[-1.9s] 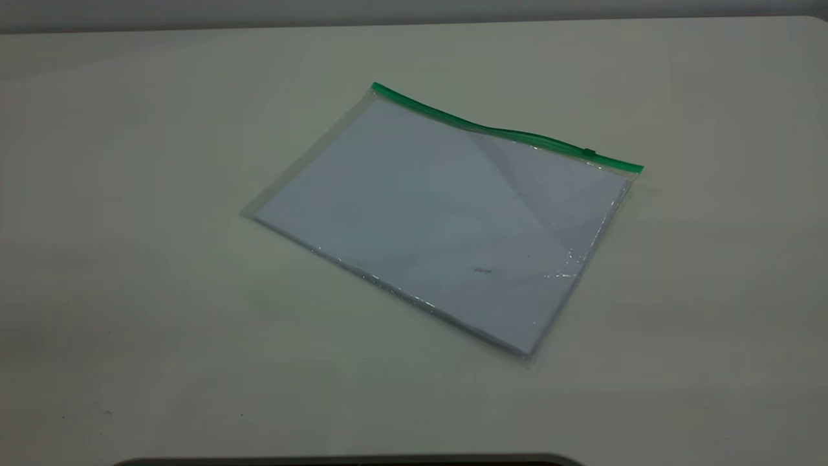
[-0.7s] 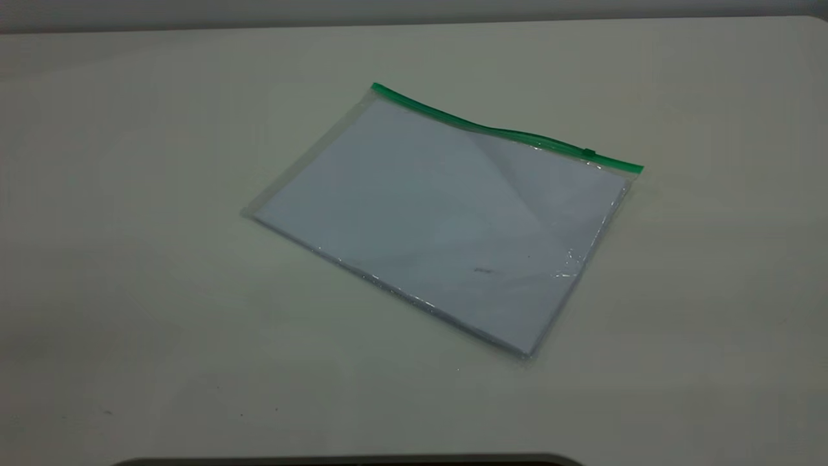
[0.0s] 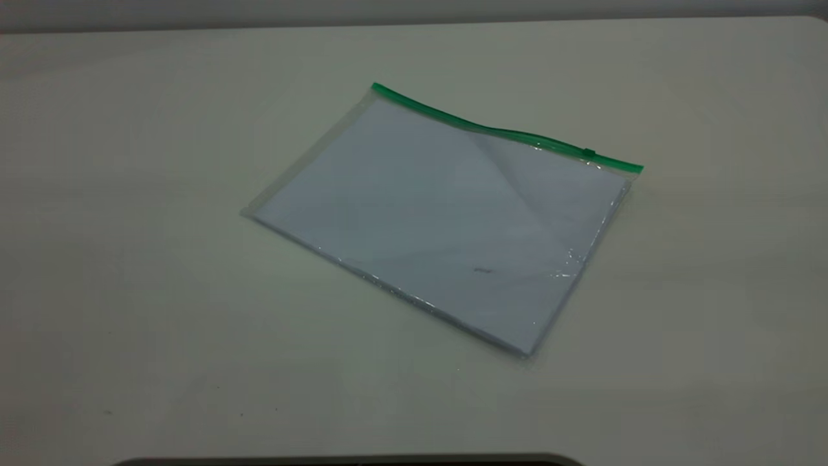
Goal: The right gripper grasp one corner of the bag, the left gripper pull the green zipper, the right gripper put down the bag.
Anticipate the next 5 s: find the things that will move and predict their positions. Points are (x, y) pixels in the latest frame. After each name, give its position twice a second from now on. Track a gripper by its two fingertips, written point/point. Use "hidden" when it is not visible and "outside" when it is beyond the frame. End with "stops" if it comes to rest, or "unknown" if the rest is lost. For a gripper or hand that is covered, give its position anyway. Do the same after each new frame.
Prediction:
clear plastic bag with green zipper: (449, 212) (449, 212) (449, 212) (449, 212) (449, 212) (447, 212) (444, 210) (441, 207) (456, 192) (467, 183) (460, 186)
robot's left gripper: outside outside outside outside outside outside outside outside outside outside/(382, 16) (482, 48)/(483, 87)
robot's right gripper: outside outside (810, 20)/outside (663, 104)/(707, 114) (623, 154)/(655, 162) (612, 185)/(638, 196) (572, 188)/(595, 197) (556, 192)/(559, 193) (551, 152)/(552, 153) (585, 137)/(586, 137) (554, 163)/(555, 162)

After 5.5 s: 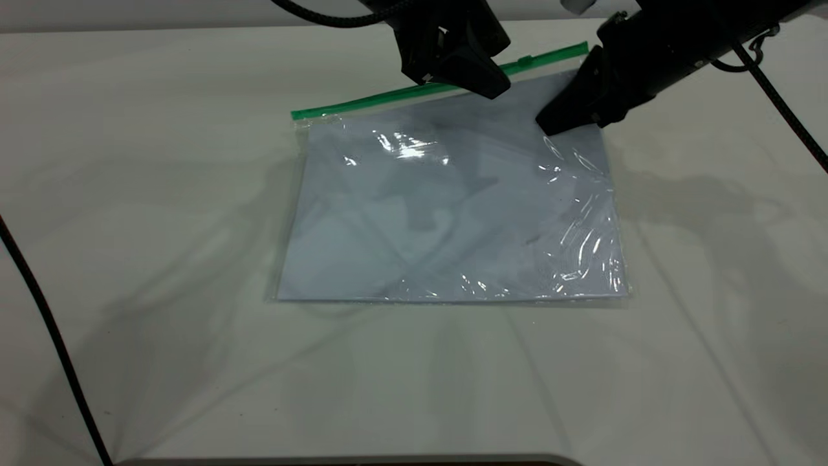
clear plastic bag with green zipper: (453, 190) (445, 190) (437, 190) (452, 183) (484, 172) (505, 161) (508, 150) (510, 147) (512, 146) (536, 141) (535, 175)
robot's left gripper: (503, 48)/(502, 91) (505, 55)/(505, 80) (519, 56)/(519, 71) (516, 63)/(516, 67) (501, 58)/(501, 62) (469, 51)/(469, 55) (408, 69)/(408, 72) (353, 95)/(353, 98) (315, 114)/(315, 117) (314, 103)/(316, 124) (314, 60)/(332, 77)
robot's right gripper: (544, 123)/(545, 122) (528, 119)/(529, 118) (527, 119)/(528, 117) (525, 117)/(526, 116) (552, 82)/(553, 81) (576, 45)/(577, 45) (588, 37)/(589, 37) (594, 34)/(595, 34) (595, 35)/(596, 34) (608, 35)/(610, 34) (594, 52)/(623, 55)

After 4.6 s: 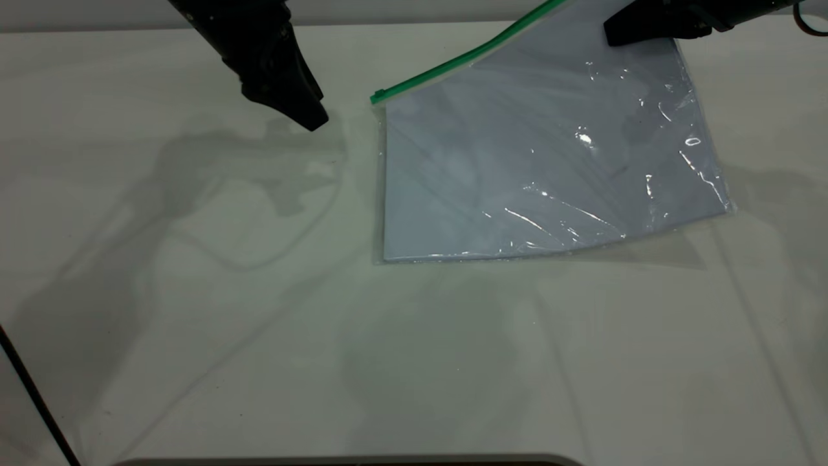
clear plastic bag with green zipper: (542, 140) (533, 183) stops
robot's left gripper: (315, 99)/(319, 122) (309, 34)/(329, 50) outside outside outside outside outside outside outside outside outside
robot's right gripper: (608, 35)/(611, 34) (603, 46)/(638, 48) outside outside outside outside outside outside stops

